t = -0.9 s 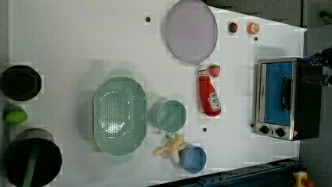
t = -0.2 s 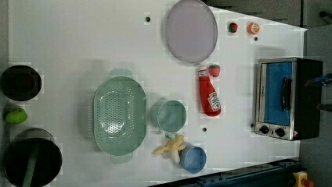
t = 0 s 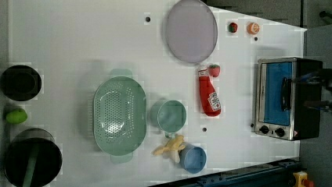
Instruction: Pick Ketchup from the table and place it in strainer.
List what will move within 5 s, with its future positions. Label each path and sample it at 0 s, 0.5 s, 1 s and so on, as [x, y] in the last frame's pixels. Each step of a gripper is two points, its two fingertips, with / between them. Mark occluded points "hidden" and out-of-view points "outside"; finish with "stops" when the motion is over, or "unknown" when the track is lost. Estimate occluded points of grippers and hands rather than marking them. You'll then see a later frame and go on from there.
red ketchup bottle: [209, 94] [209, 94] [209, 94] [209, 94] [209, 92] [210, 89] [224, 89] [249, 77] [212, 86] [157, 106] [128, 112]
black robot gripper: [292, 81]/[304, 104] [253, 95]/[261, 104] [227, 102]/[232, 102] [212, 100]/[217, 100] [201, 108]/[206, 107] [203, 104]/[208, 104] [217, 105]/[222, 104] [239, 97]/[245, 97] [199, 108]/[205, 111] [143, 127]/[149, 128] [113, 130]/[119, 130]

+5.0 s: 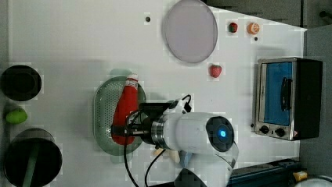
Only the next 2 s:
red ketchup bottle: [126, 113] [116, 113] stops
black robot gripper: [111, 130]/[117, 131] [116, 127]/[122, 128] [179, 105]/[204, 119] [254, 88]/[273, 110] [296, 80]/[308, 105]

